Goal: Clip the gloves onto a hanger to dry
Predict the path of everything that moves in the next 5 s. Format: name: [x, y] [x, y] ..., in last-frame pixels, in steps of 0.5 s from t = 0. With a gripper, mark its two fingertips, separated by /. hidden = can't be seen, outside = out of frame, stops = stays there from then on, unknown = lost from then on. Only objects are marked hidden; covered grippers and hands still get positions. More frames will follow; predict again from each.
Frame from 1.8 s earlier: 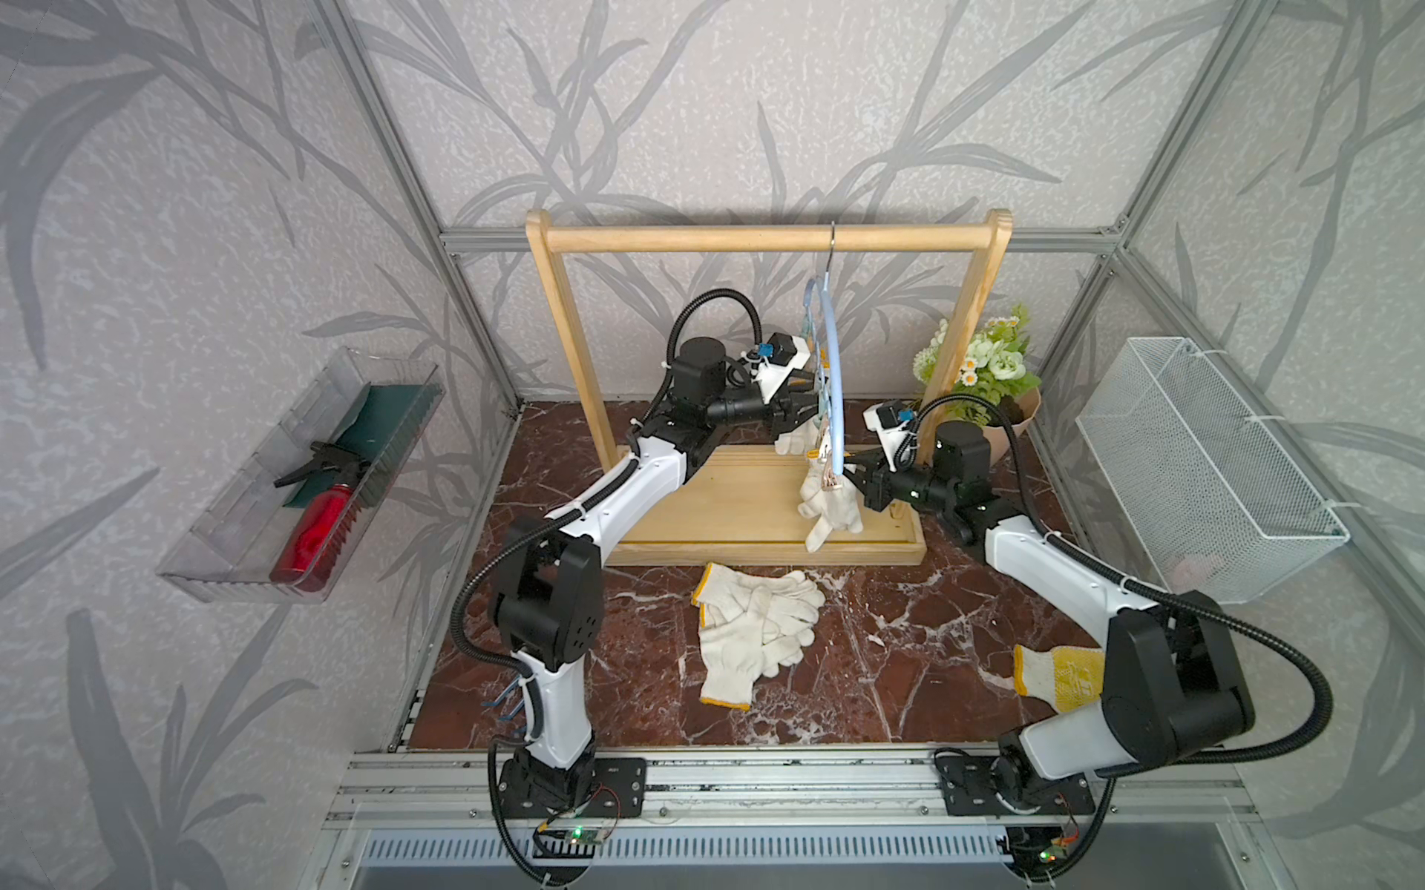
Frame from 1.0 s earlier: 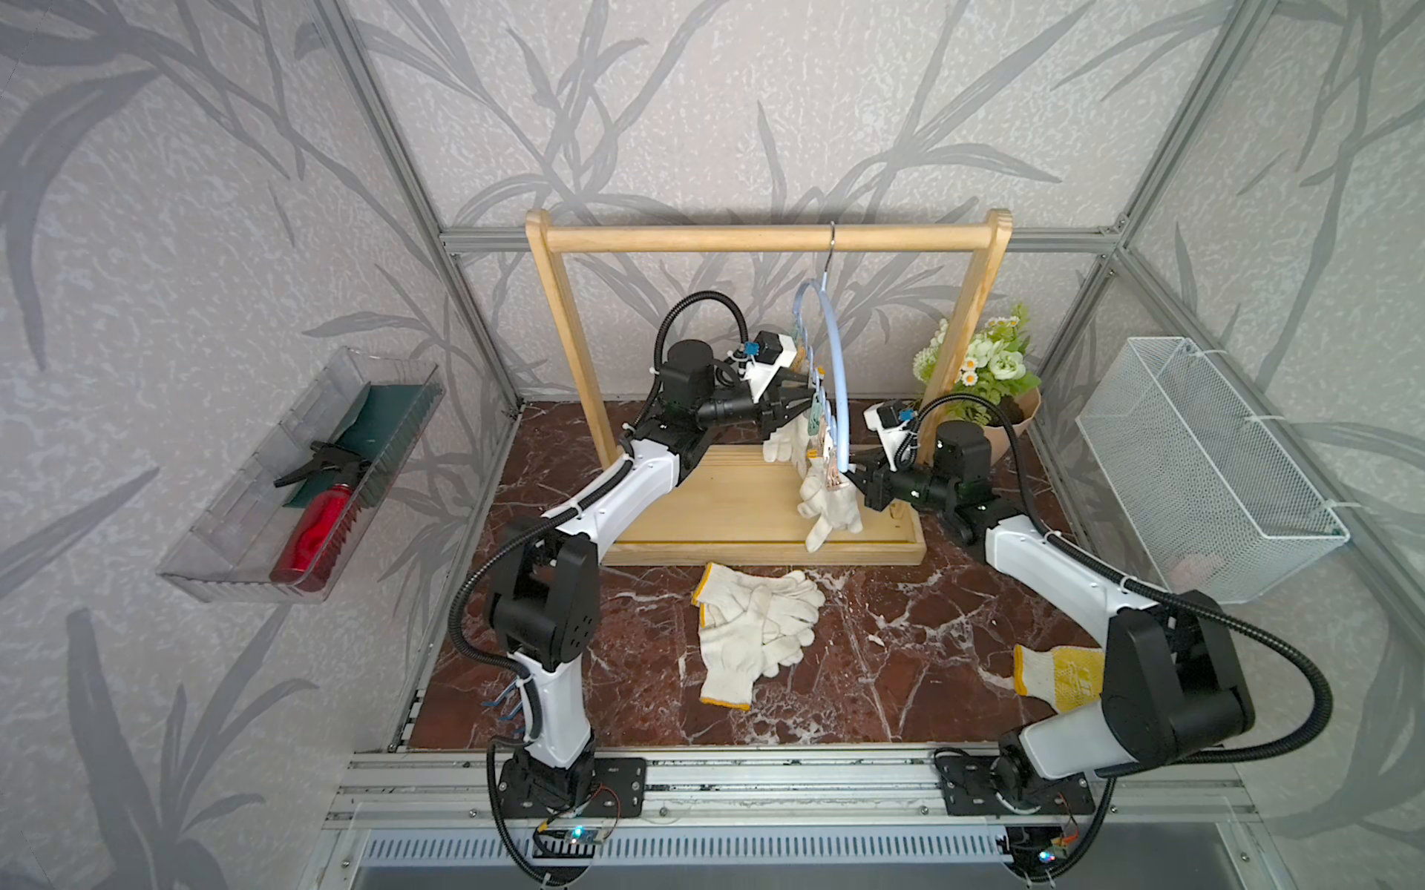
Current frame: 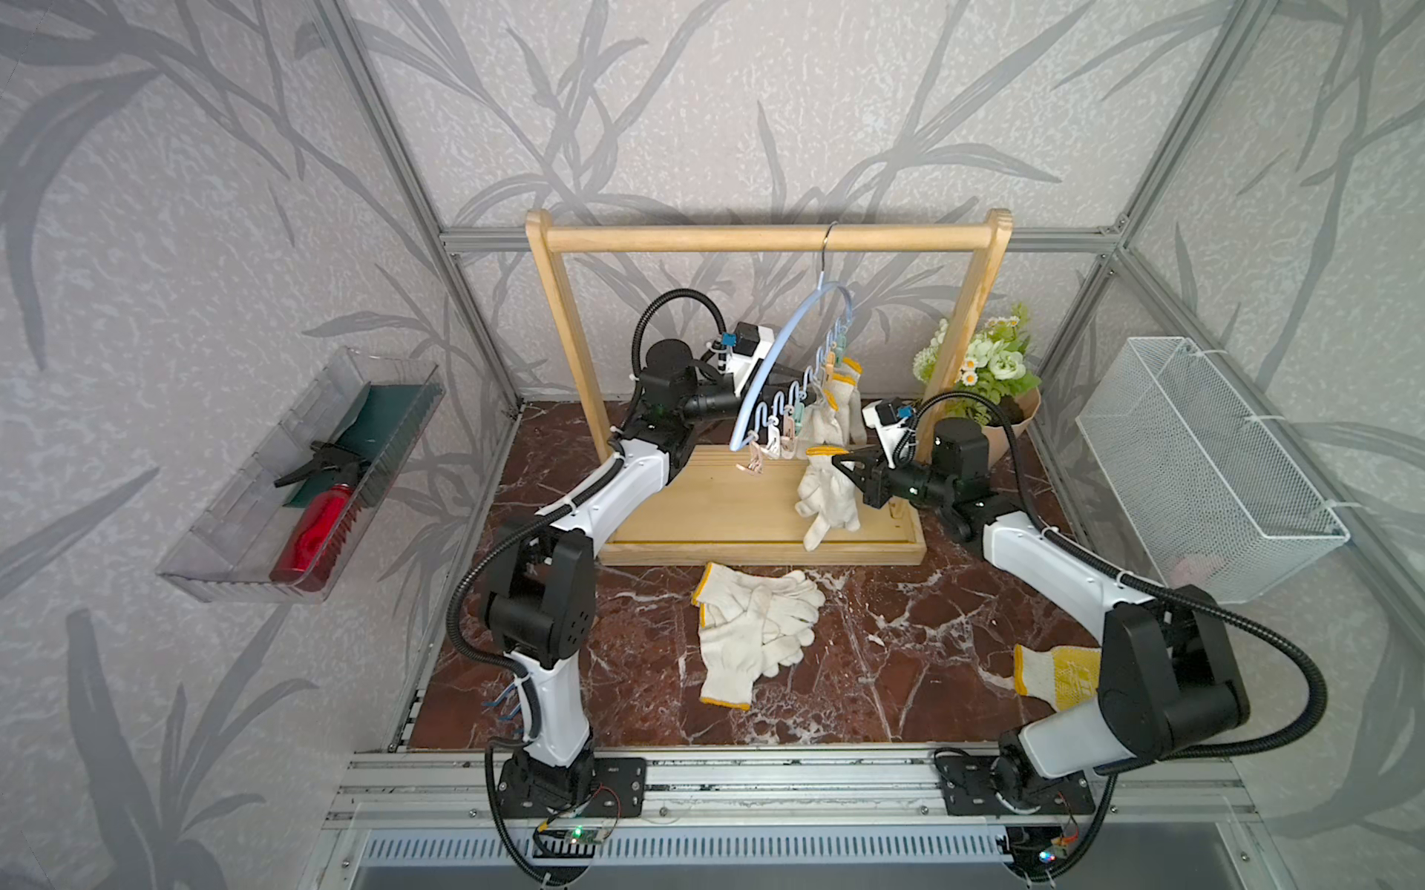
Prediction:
light blue clip hanger: [795, 367] [799, 367] [818, 368] [837, 369] [853, 369] [855, 369] [847, 369] [836, 369] stops
white glove with yellow cuff: [828, 496] [828, 494] [829, 465] [830, 436] stops
white glove with yellow cuff: [835, 409] [824, 412] [809, 408] [795, 405] [788, 409] [786, 409] [794, 408] stops
robot's right gripper: [834, 459]/[836, 458] [835, 456]/[836, 455] [836, 413]/[838, 412] [836, 396]/[838, 395] [829, 394]/[831, 393] stops

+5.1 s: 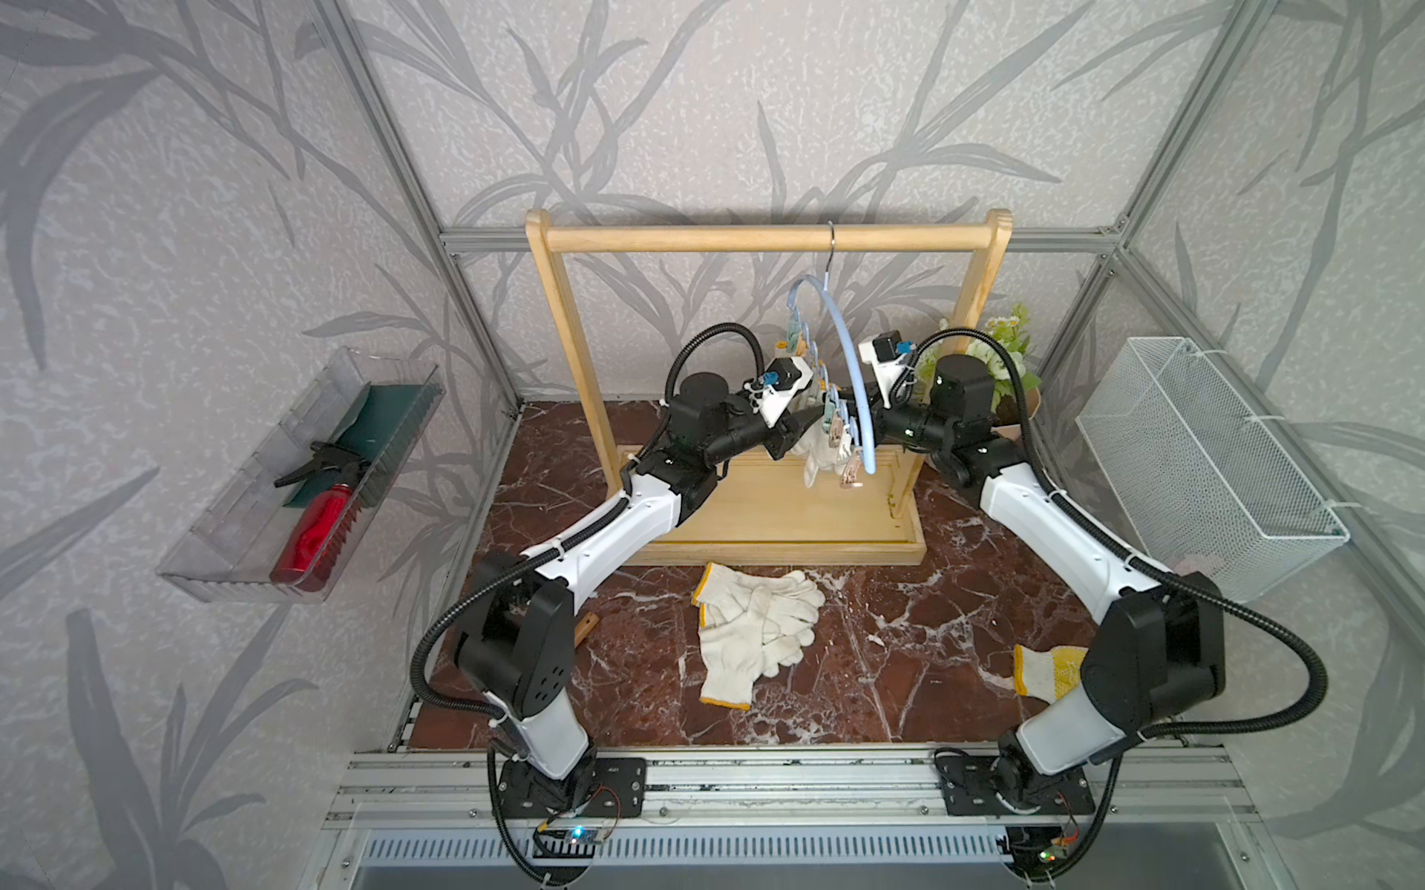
white glove with yellow cuff: [828, 438] [826, 438] [822, 438] [818, 438] [812, 446] [805, 456] stops
robot's right gripper: [823, 397]/[825, 395] [822, 394]/[824, 393] [820, 395]/[822, 394] [820, 395]/[821, 394] [814, 423]/[815, 422] stops

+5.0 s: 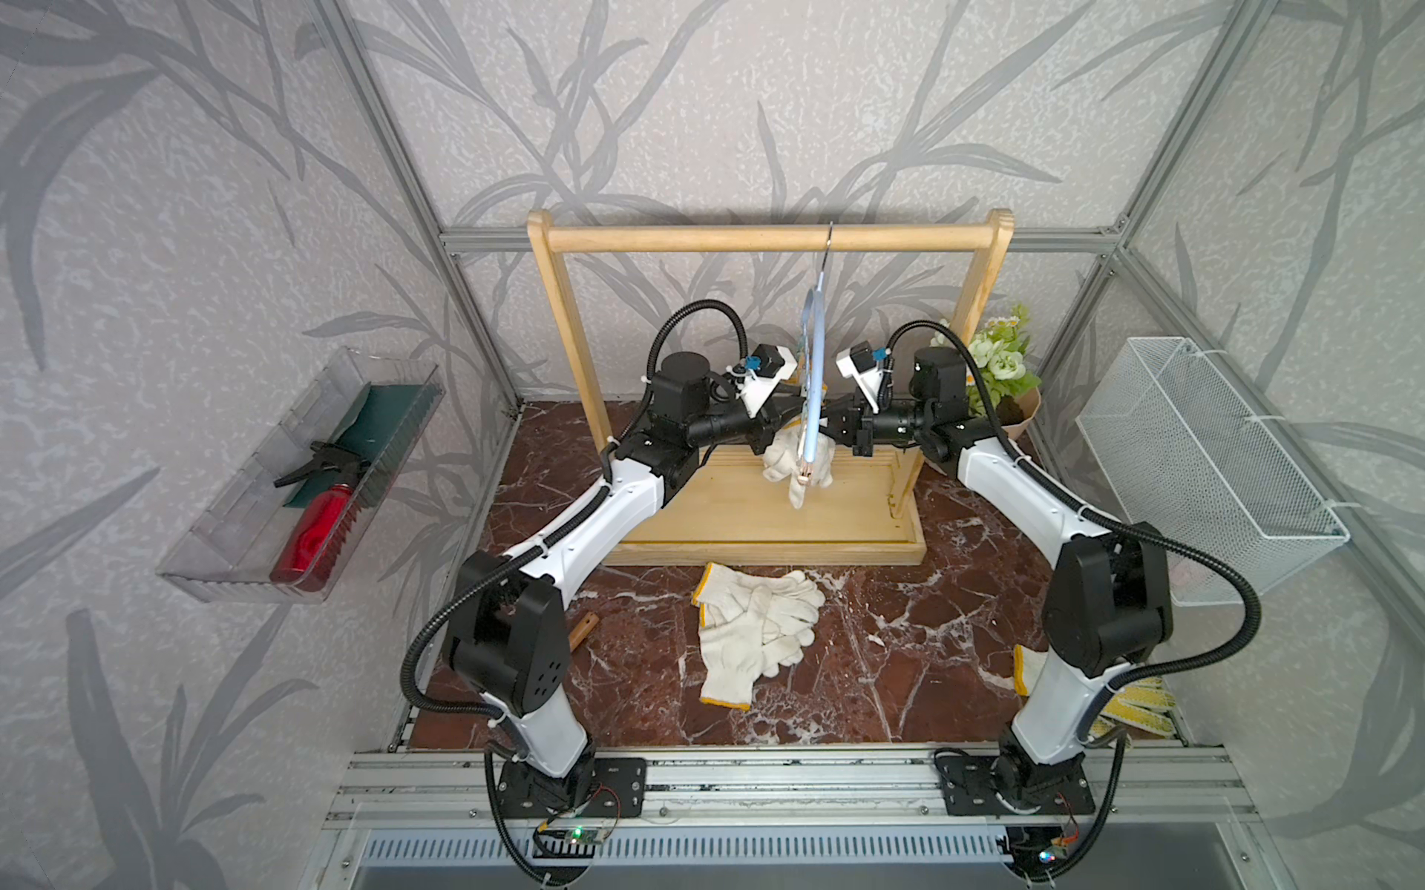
robot's left gripper: [808, 396]/[812, 402] [809, 395]/[812, 401] [809, 396]/[812, 402] [809, 396]/[813, 402] [810, 397]/[813, 403] [809, 396]/[813, 402] [808, 396]/[811, 402] [805, 394]/[813, 409] [785, 403]/[802, 432] [745, 434]/[769, 461] [690, 464]/[725, 479]
robot's right gripper: [806, 419]/[807, 417] [807, 423]/[808, 421] [809, 427]/[810, 426] [810, 425]/[810, 423] [810, 418]/[810, 416] [810, 417]/[810, 416] [810, 416]/[810, 415] [814, 416]/[815, 411] [834, 420]/[842, 406] [852, 472]/[869, 458] [800, 633]/[813, 612]

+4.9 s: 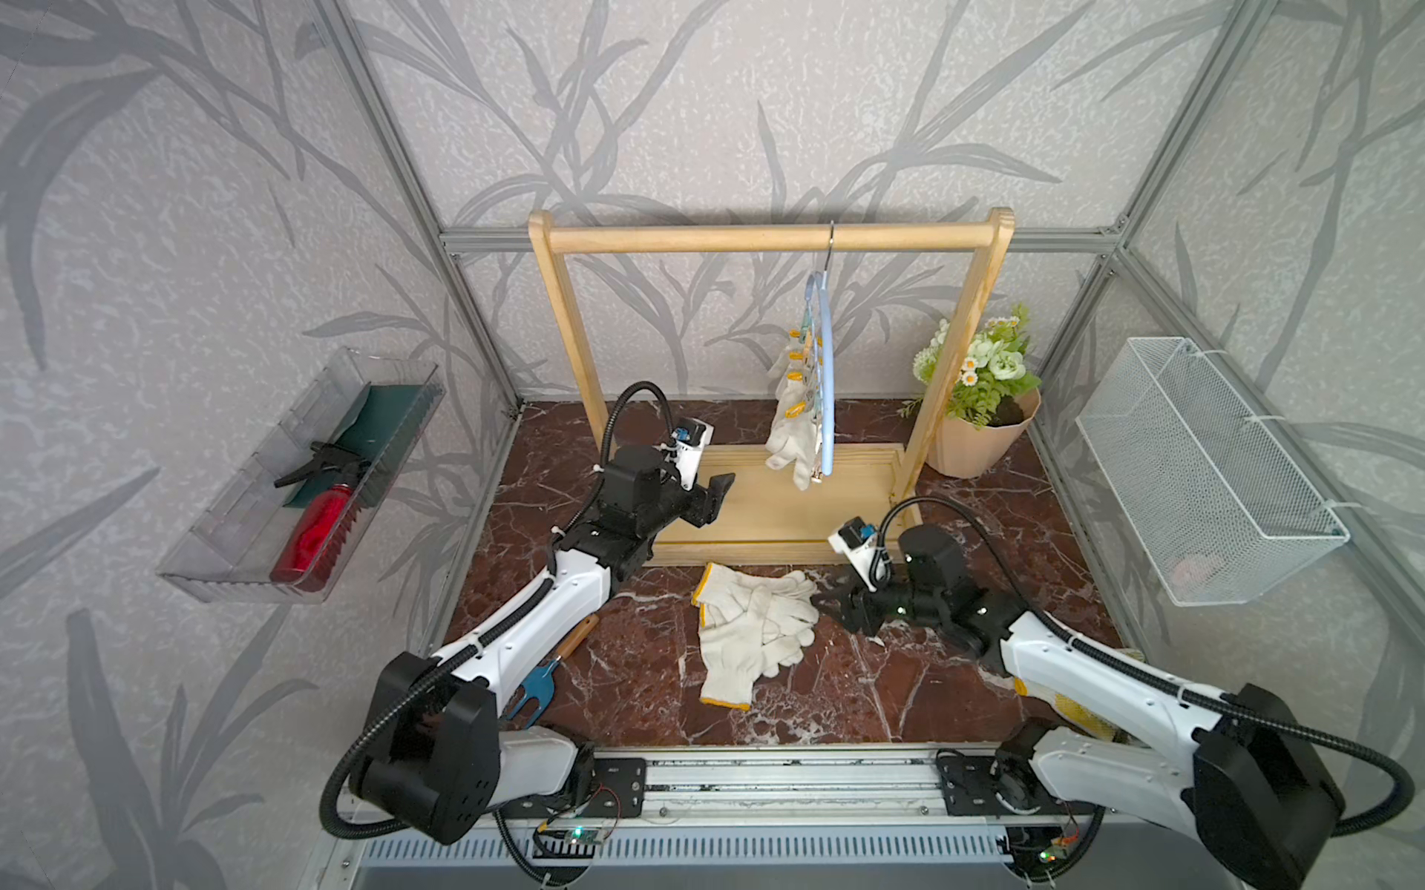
white glove with yellow cuff: [737, 643] [737, 643] [737, 643] [743, 626] [755, 610] [769, 602] [769, 599] [766, 585] [768, 573] [775, 571] [781, 568]
robot's left gripper: [697, 460]/[731, 477] [674, 477]/[711, 491] [664, 495]/[702, 508] [679, 505]/[714, 523] [738, 540]/[758, 575] [756, 573]/[768, 606] [769, 568]/[770, 570] [770, 551]/[770, 553] [775, 531]/[775, 532] stops
robot's right gripper: [812, 600]/[827, 582] [748, 703]/[753, 679] [730, 713]/[734, 690] [753, 674]/[753, 673] [791, 587]/[792, 587] [791, 576]/[792, 576] [786, 573]/[786, 572] [805, 573]/[811, 555] [793, 562]/[800, 539] [793, 544]/[798, 528] [792, 542]/[796, 531]

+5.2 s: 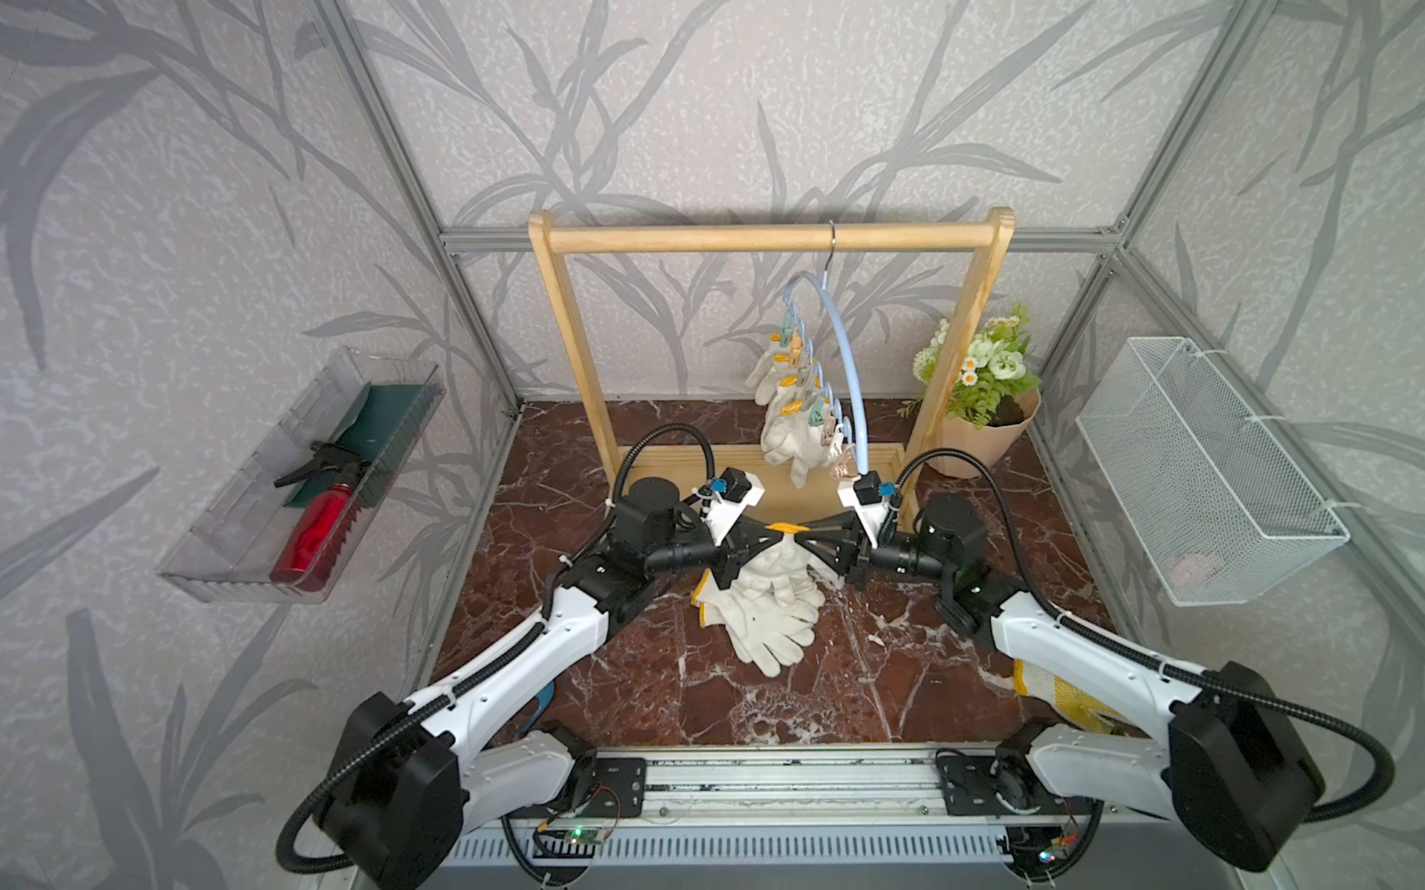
white glove with yellow cuff: [784, 567] [800, 557] [839, 543] stops
robot's left gripper: [780, 534]/[781, 535] [782, 518]/[790, 533] [790, 436]/[800, 457] [805, 424]/[812, 445] [812, 409]/[818, 430] [818, 407]/[825, 428] [826, 408]/[834, 431] [827, 402]/[835, 425] [831, 396]/[838, 421] [833, 398]/[839, 424] [840, 407]/[846, 431]
robot's right gripper: [796, 536]/[799, 528] [813, 521]/[814, 519] [846, 510]/[846, 510] [844, 496]/[845, 495] stops

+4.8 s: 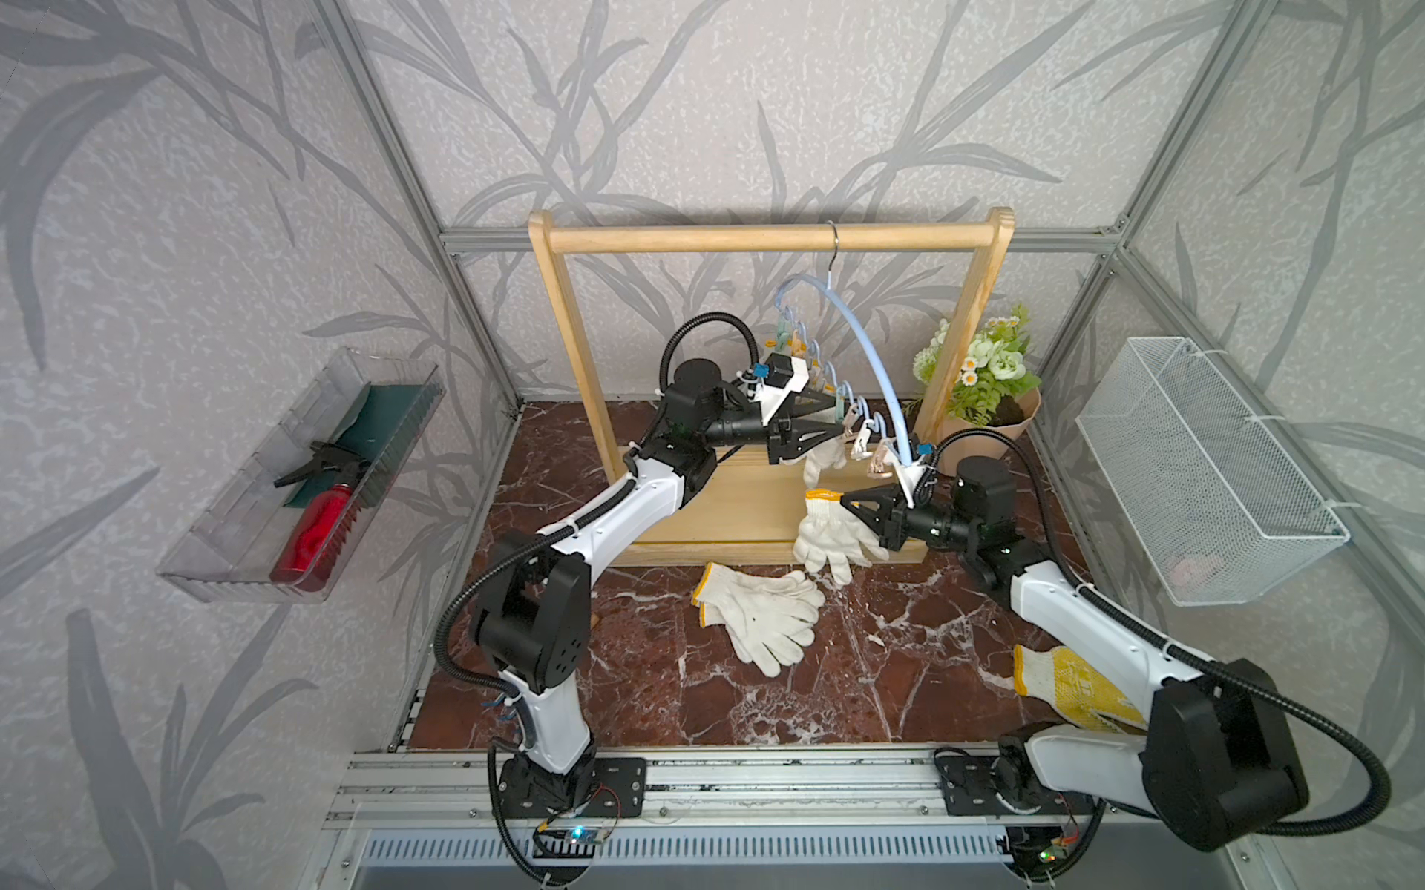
white glove with yellow cuff: [839, 536] [840, 536] [842, 536] [841, 533] [838, 528] [835, 524] [826, 497] [818, 490] stops
robot's right gripper: [843, 499]/[844, 498] [844, 500]/[845, 499] [845, 500]/[845, 499] [846, 498]/[847, 497] [846, 498]/[847, 497] [842, 495]/[843, 494] [833, 442]/[833, 441] [830, 444]/[830, 443] [832, 441]/[833, 440] stops

